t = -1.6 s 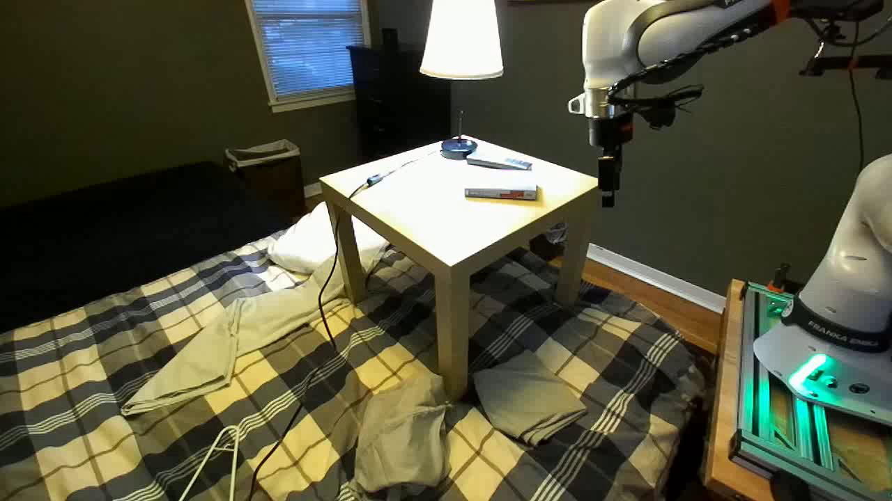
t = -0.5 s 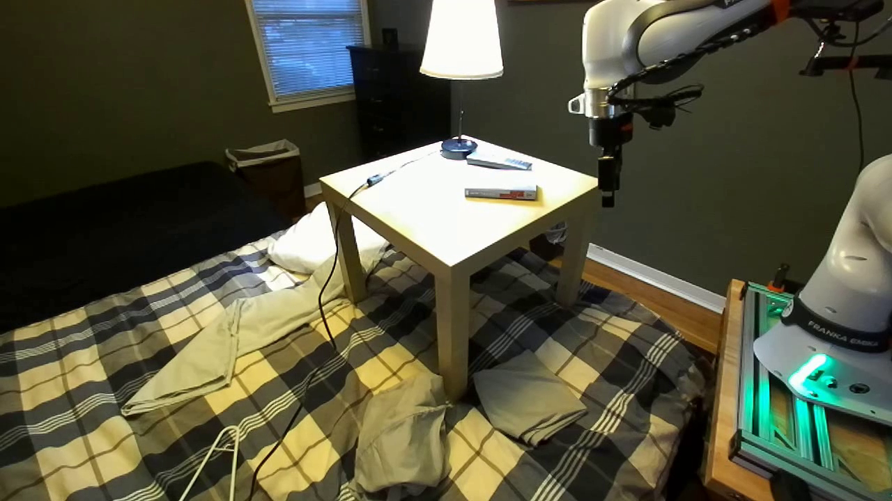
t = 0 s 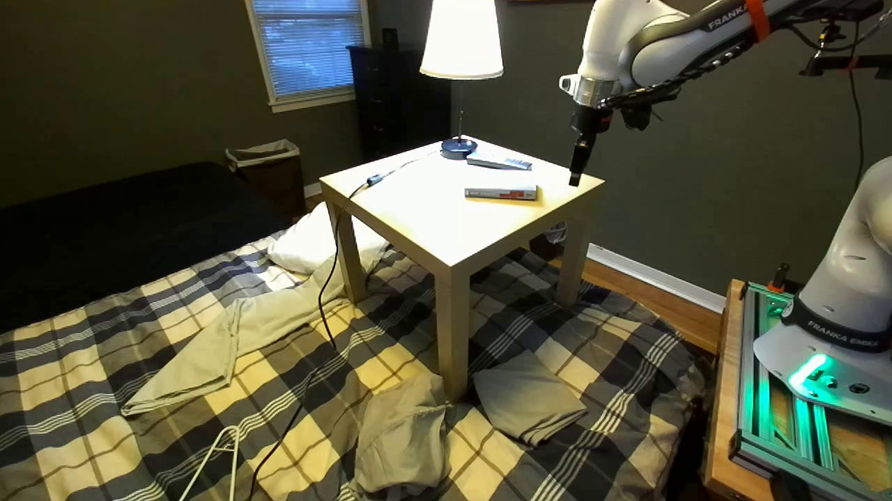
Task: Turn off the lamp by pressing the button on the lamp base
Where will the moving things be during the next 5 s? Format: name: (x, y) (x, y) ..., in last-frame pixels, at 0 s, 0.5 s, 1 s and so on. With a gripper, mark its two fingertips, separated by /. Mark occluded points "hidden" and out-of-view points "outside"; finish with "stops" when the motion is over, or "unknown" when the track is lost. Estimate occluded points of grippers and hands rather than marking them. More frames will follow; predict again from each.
gripper: (581, 166)/(574, 184) (554, 142)/(544, 156) (524, 136)/(520, 139) (495, 132)/(495, 132) (488, 130)/(487, 130) (486, 128)/(486, 128) (476, 130)/(476, 130) (471, 134)/(471, 134) stops

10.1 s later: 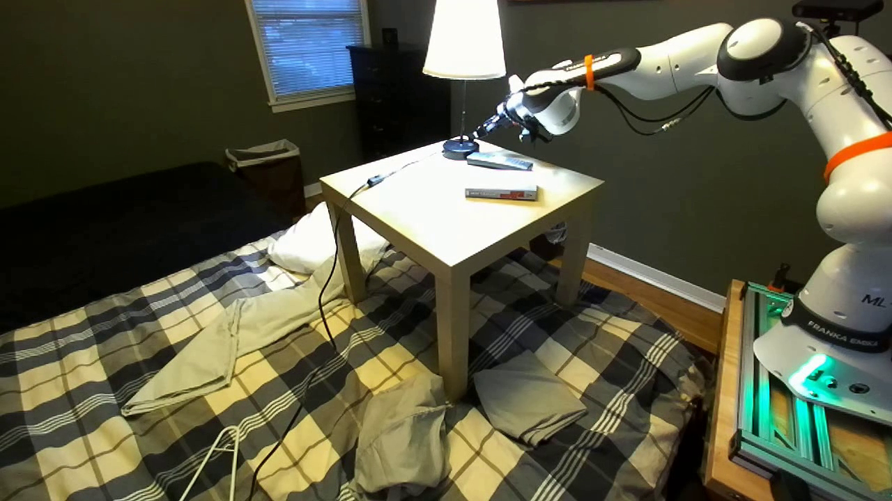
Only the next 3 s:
gripper: (470, 139)/(470, 140) (470, 140)/(470, 140) (472, 139)/(472, 139) (478, 130)/(478, 130) (500, 123)/(495, 126) (522, 123)/(514, 130) (542, 104)/(543, 115)

